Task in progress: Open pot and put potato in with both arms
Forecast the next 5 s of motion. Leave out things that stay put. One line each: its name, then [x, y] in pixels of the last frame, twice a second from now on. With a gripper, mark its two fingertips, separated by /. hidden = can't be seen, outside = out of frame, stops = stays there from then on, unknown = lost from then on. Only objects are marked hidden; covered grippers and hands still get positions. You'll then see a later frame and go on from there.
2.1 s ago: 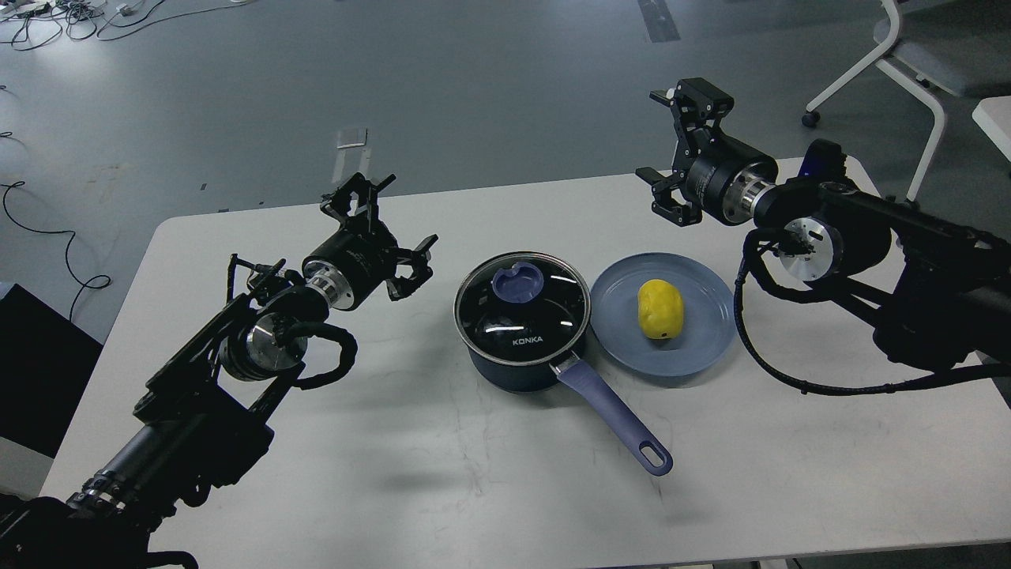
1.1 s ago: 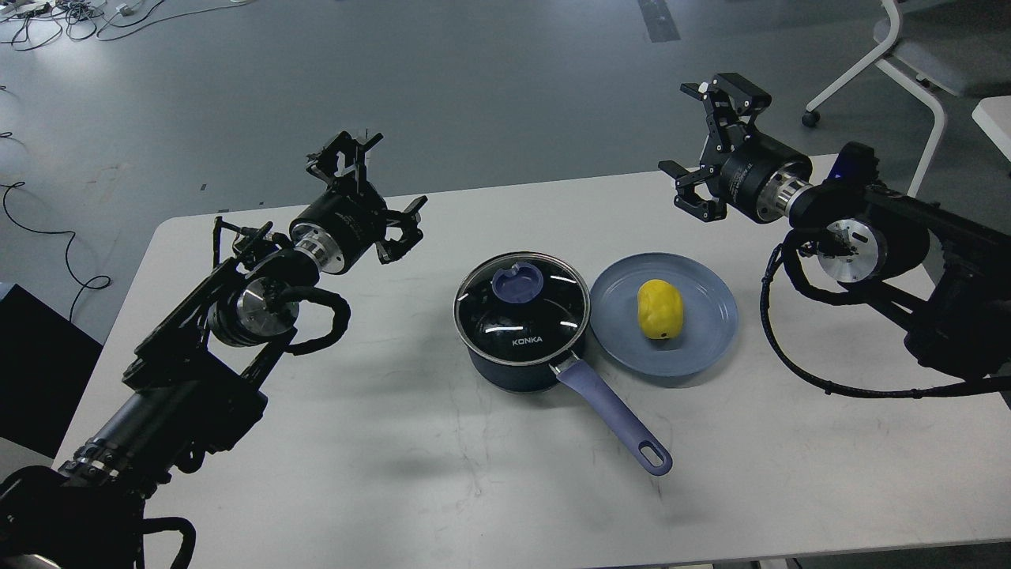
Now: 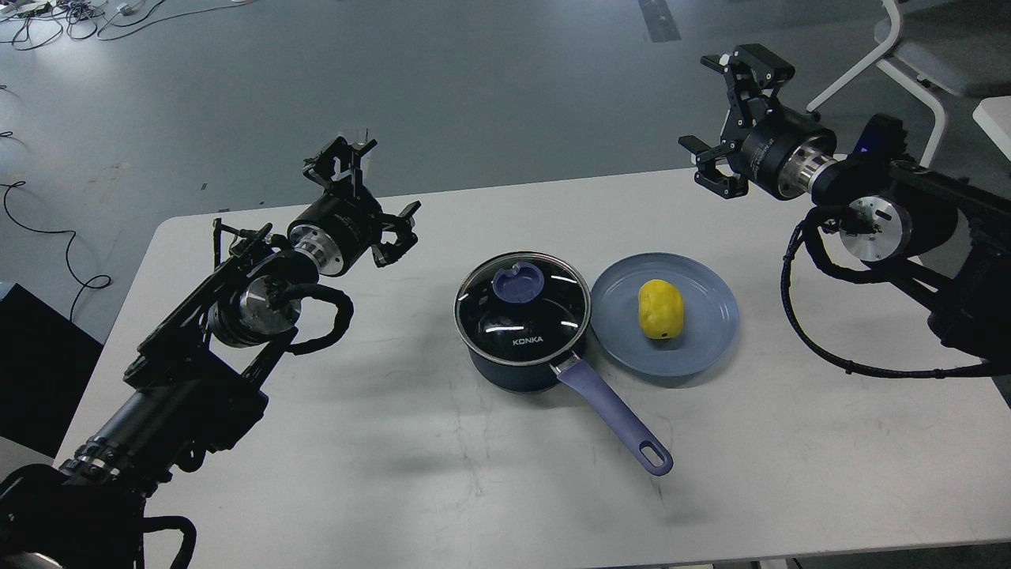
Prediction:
robot's left gripper: [372, 137]/[414, 192] [386, 110]/[378, 165] [497, 132]/[440, 117] [583, 278]/[541, 217] [589, 315]/[552, 256] [572, 298]/[530, 249] [569, 309]/[528, 260] [562, 316]/[523, 270] [561, 302]/[521, 258] [561, 306]/[526, 267] [553, 292]/[541, 279]
robot's right gripper: [700, 58]/[677, 133] [710, 59]/[687, 133] [730, 81]/[705, 152] [738, 77]/[712, 148] [746, 82]/[720, 152] [746, 85]/[720, 155] [745, 85]/[720, 155] [745, 88]/[720, 157] [749, 88]/[724, 158] [751, 97]/[727, 165] [752, 101]/[728, 169]

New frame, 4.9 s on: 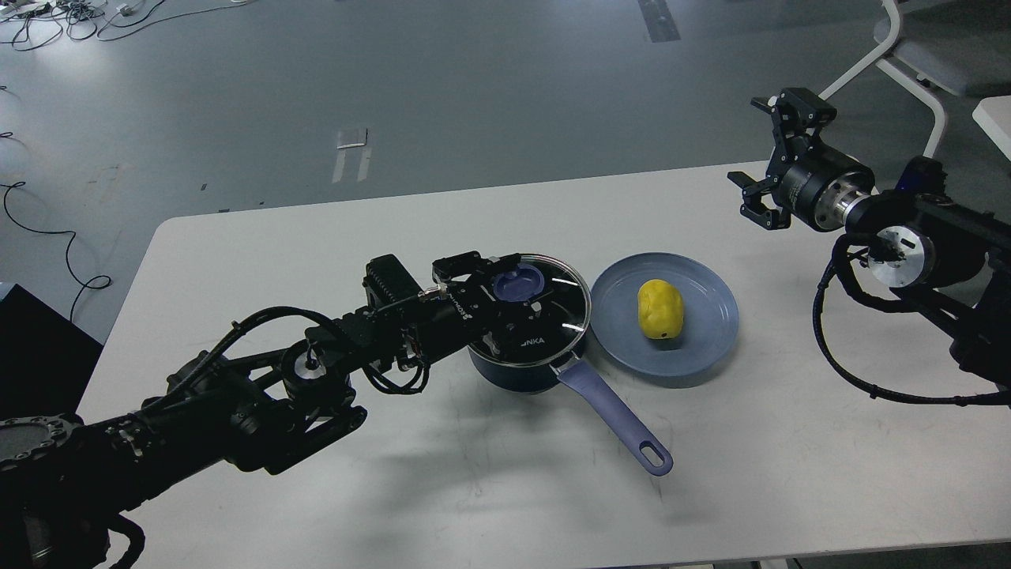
glass lid with blue knob: [525, 310] [542, 274] [433, 258] [336, 325] [330, 344] [337, 347] [344, 350] stops
yellow potato: [660, 310] [660, 310] [660, 310] [660, 310] [660, 310] [660, 310] [660, 310] [660, 310] [660, 310] [662, 308] [655, 283]
robot's left gripper: [553, 292]/[541, 279] [563, 247]/[550, 235] [447, 228]/[433, 219] [347, 294]/[333, 289] [356, 331]/[313, 315] [370, 313]/[323, 299] [302, 122]/[260, 139] [313, 129]/[271, 146] [314, 135]/[272, 151] stops
robot's right gripper: [752, 101]/[728, 169] [752, 98]/[728, 166] [753, 97]/[728, 165] [753, 98]/[729, 166] [749, 99]/[726, 167] [722, 107]/[718, 172] [681, 231]/[726, 256] [672, 267]/[718, 292] [642, 284]/[687, 297] [642, 304]/[677, 309] [648, 304]/[664, 307]

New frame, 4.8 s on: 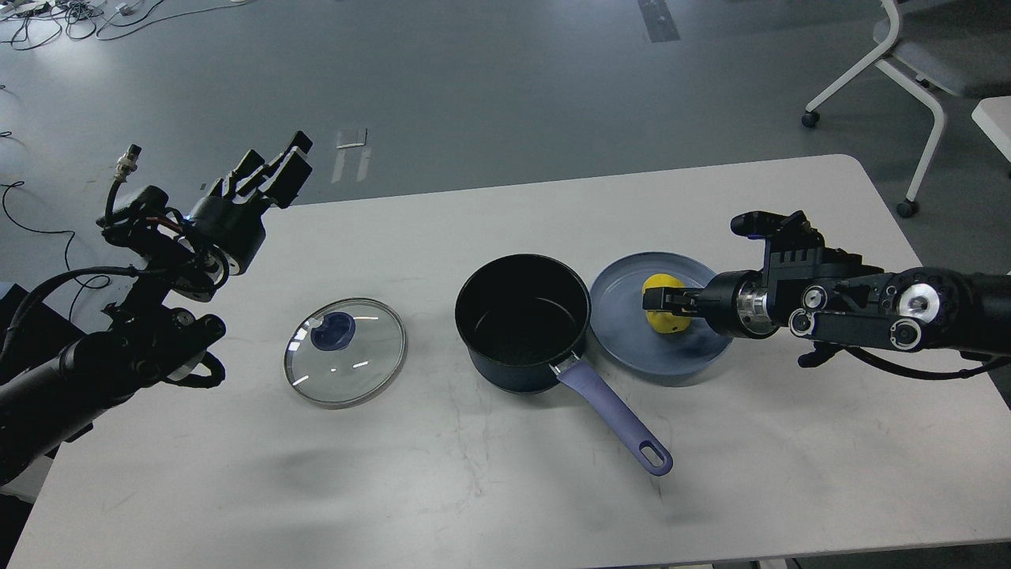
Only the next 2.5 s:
yellow potato: [667, 303] [630, 239] [539, 276] [553, 335] stops
robot's left gripper: [311, 138]/[269, 154] [312, 140]/[270, 156] [308, 134]/[267, 151] [268, 80]/[258, 129] [311, 84]/[337, 150] [334, 113]/[373, 174]
robot's right gripper: [650, 308]/[668, 310] [612, 241]/[628, 244] [515, 283]/[558, 284] [505, 259]/[556, 264] [570, 59]/[576, 131] [623, 53]/[594, 127]

